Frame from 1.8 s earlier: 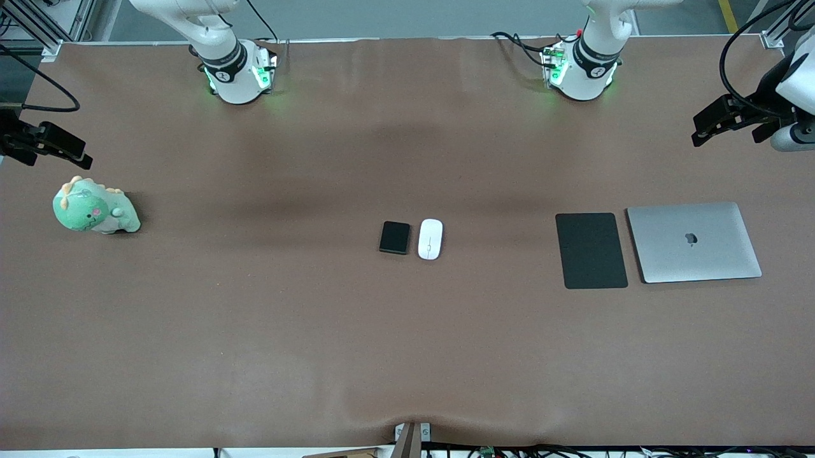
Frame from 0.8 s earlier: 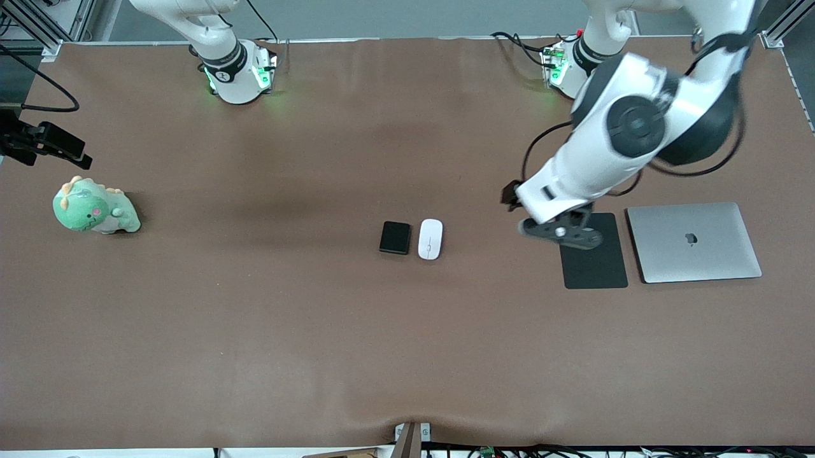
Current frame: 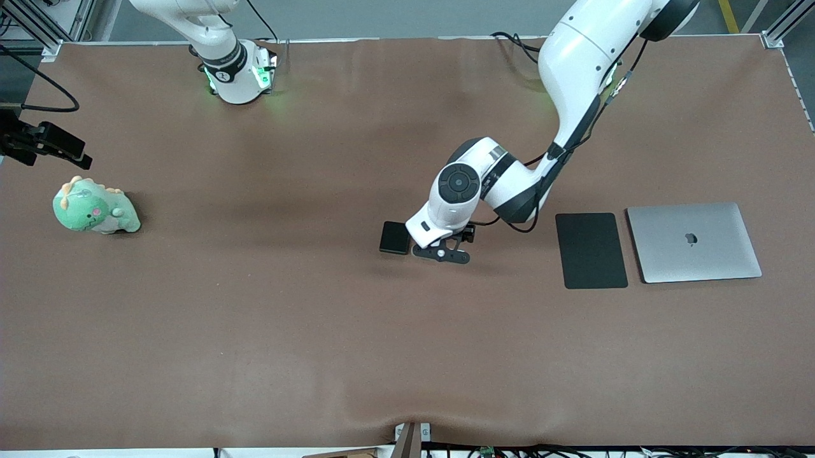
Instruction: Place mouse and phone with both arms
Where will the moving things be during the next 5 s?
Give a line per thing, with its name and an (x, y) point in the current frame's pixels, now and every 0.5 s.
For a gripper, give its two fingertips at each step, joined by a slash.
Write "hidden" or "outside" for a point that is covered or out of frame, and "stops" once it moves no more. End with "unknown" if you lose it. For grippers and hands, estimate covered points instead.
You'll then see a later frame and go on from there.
robot's left gripper: (423, 234)/(457, 239) (416, 235)/(449, 238) (415, 238)/(447, 240) (418, 240)/(447, 242) (420, 243)/(444, 243) (439, 250)/(460, 250) (525, 264)/(550, 259) (614, 269)/(637, 264) (596, 263)/(617, 259) (590, 259)/(611, 255) (587, 260)/(611, 255)
robot's right gripper: (37, 161)/(88, 165) (37, 161)/(88, 165) (37, 161)/(88, 165) (37, 161)/(88, 165) (35, 162)/(87, 165) (37, 162)/(89, 165) (38, 165)/(90, 168) (79, 181)/(129, 181) (85, 183)/(134, 182) (141, 210)/(188, 204) (226, 224)/(269, 222)

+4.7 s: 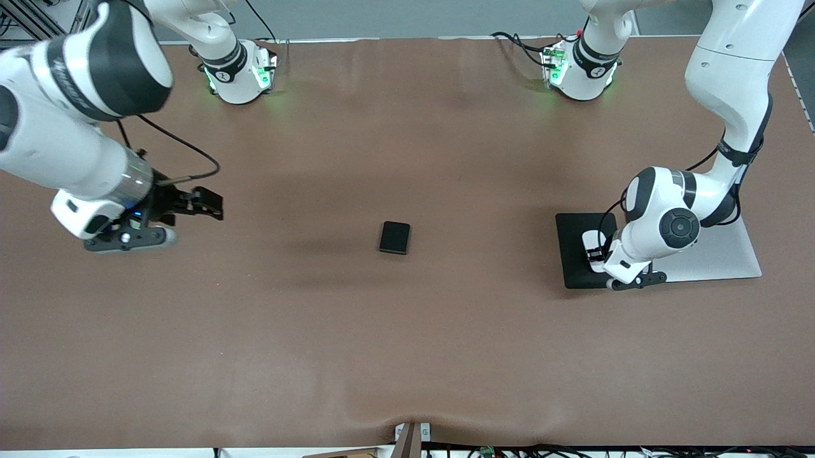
small black phone: (395, 238) (395, 238) (395, 238) (395, 238) (395, 238) (395, 238) (395, 238) (394, 237) (365, 242) (279, 247) (219, 252)
robot's left gripper: (588, 259)/(609, 255) (590, 266)/(622, 259) (630, 280)/(670, 270) (645, 271)/(689, 261) (660, 211)/(713, 200) (680, 166)/(735, 153) (718, 147)/(771, 132) (746, 155)/(799, 140) (740, 155)/(792, 141) (736, 155)/(788, 141) (733, 156)/(785, 142)
robot's right gripper: (175, 220)/(220, 215) (261, 222)/(303, 221) (330, 221)/(368, 221) (362, 230)/(397, 230) (373, 237)/(405, 239) (377, 238)/(408, 242) (384, 237)/(412, 240) (380, 231)/(406, 236) (352, 232)/(380, 242) (265, 240)/(295, 253) (201, 249)/(230, 258)

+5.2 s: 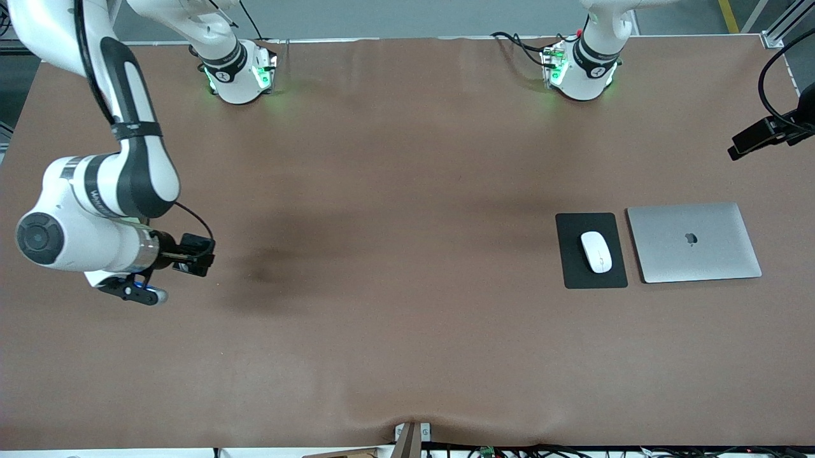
small black phone: (195, 254) (189, 246) (183, 237) (178, 228) (177, 224) stops
robot's right gripper: (181, 250)/(210, 258) (160, 244)/(187, 248) (161, 236)/(186, 240) (165, 227)/(190, 228) (164, 220)/(188, 220) (161, 222)/(186, 221) (159, 219)/(189, 218) (145, 221)/(177, 219) (101, 228)/(137, 224) (47, 229)/(93, 222) (1, 212)/(58, 203)

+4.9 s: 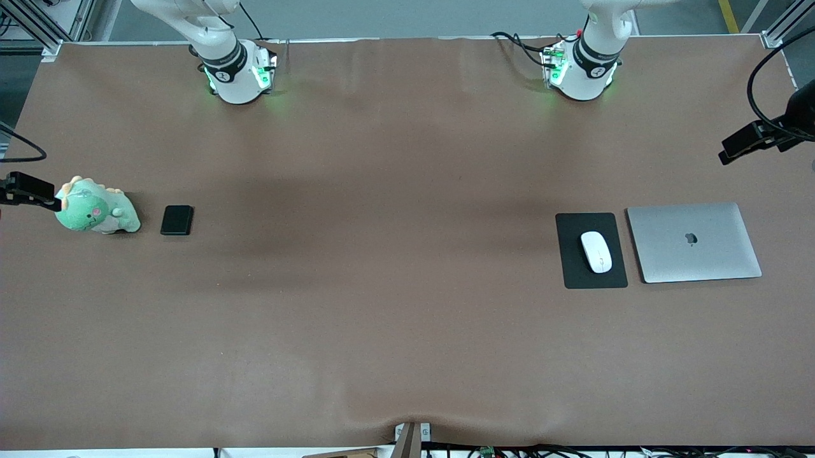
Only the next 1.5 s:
robot's right gripper: (3, 215)/(59, 207) outside/(38, 165) outside/(55, 142) (15, 145)/(71, 142)

